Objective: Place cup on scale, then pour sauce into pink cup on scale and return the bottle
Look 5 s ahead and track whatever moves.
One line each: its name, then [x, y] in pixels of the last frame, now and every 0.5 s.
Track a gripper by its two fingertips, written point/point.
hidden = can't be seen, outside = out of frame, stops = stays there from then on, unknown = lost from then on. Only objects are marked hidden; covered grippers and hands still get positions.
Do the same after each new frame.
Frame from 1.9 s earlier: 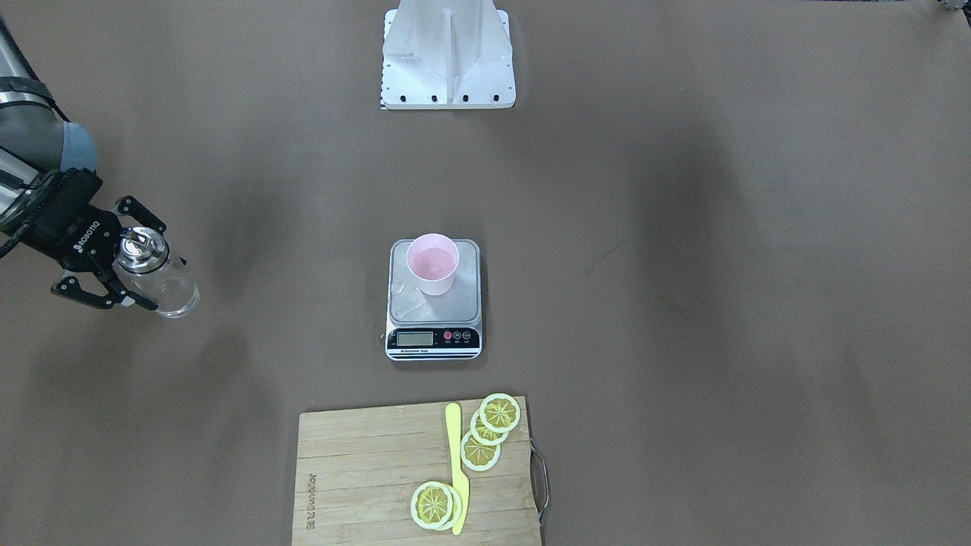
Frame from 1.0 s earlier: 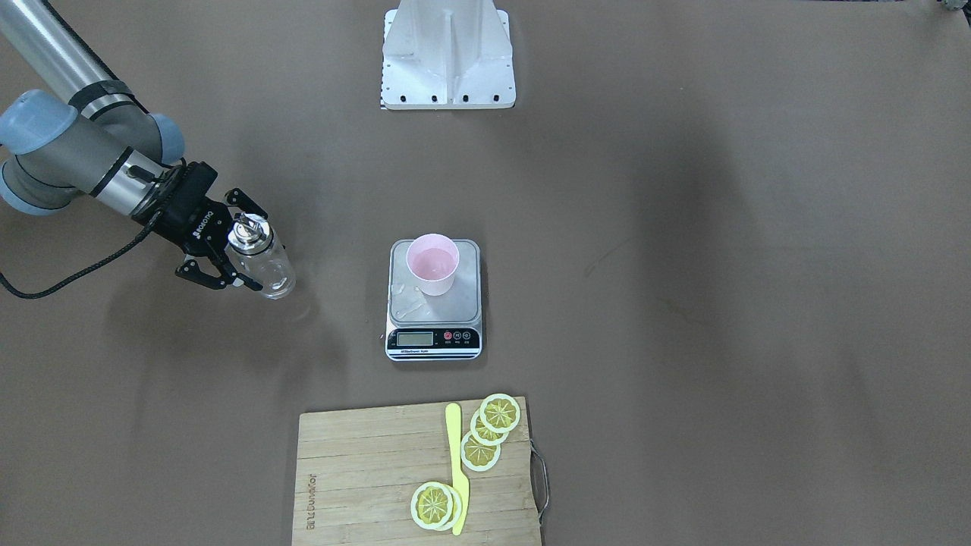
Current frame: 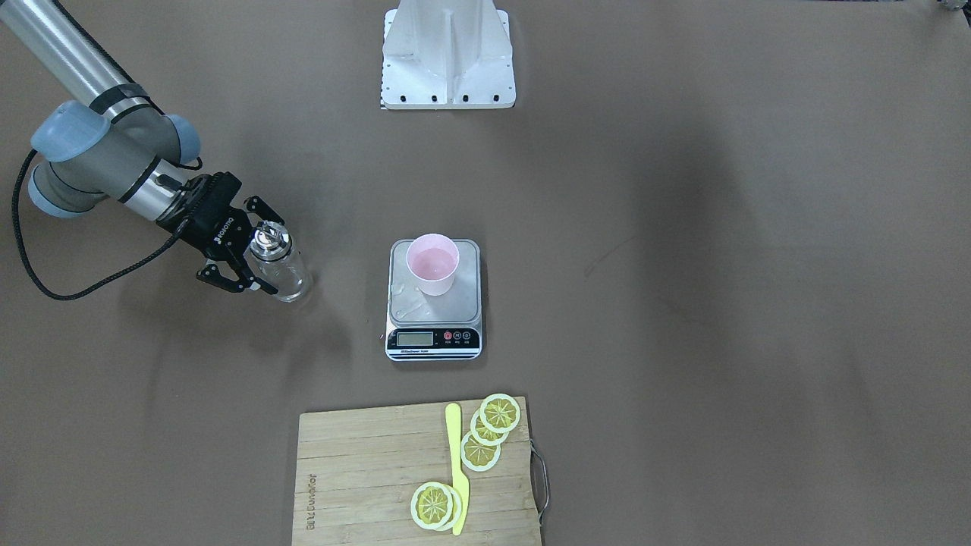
black two-finger gripper: [275, 291]/[296, 252] [275, 294]/[298, 253] [275, 297]/[300, 254] [267, 299]/[294, 251] [252, 301]/[282, 245] [215, 307]/[249, 248] [118, 325]/[162, 278] [22, 343]/[75, 309] outside outside outside

